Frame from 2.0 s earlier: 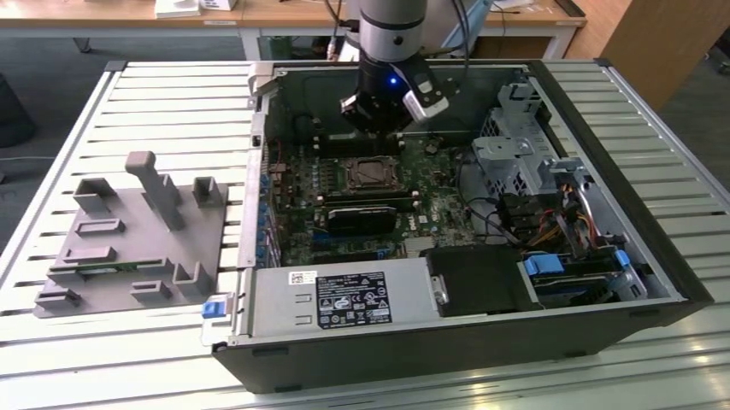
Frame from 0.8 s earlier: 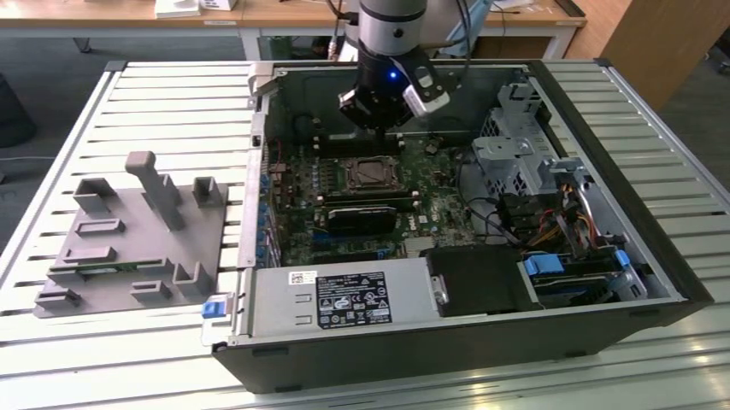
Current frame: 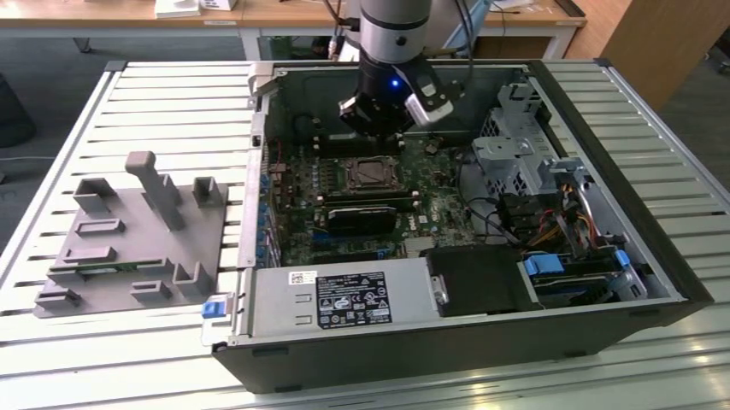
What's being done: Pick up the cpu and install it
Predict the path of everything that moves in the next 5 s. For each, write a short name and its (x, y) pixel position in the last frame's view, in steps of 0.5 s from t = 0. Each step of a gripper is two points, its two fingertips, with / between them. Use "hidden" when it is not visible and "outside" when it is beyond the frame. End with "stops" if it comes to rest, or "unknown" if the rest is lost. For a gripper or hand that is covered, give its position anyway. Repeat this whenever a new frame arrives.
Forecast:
gripper: (379, 163)/(379, 163) (380, 168)/(380, 168) (381, 172)/(381, 172) (381, 173)/(381, 173) (382, 177)/(381, 177) (382, 181)/(382, 181) (383, 186)/(383, 186) (375, 188)/(375, 188) (369, 191)/(369, 191) (368, 194)/(368, 194) (364, 196)/(364, 196)

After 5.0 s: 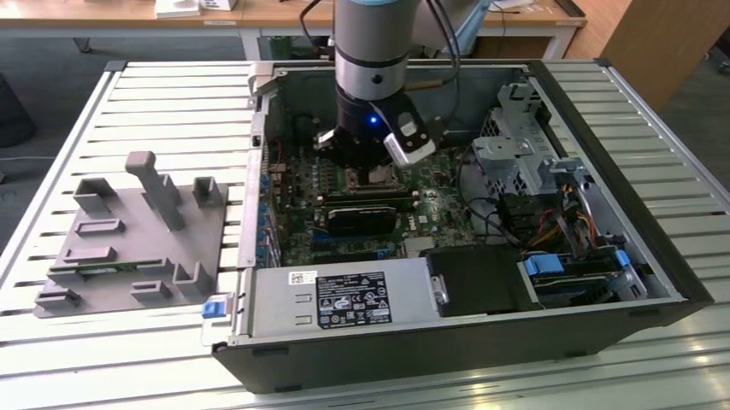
gripper: (364, 196)/(364, 196) (363, 200)/(363, 200) (362, 202)/(362, 202) (359, 201)/(359, 201) (357, 203)/(357, 203) (356, 205)/(355, 205) (353, 205)/(352, 205) stops

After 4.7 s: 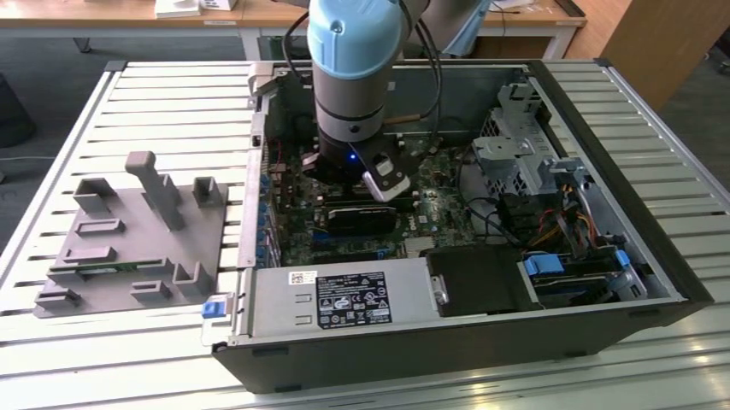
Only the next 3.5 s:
gripper: (349, 205)/(349, 205) (348, 204)/(348, 204) (346, 204)/(346, 204) (346, 204)/(345, 204) (346, 199)/(345, 199) (345, 194)/(345, 194) (345, 190)/(345, 190) (345, 186)/(345, 187)

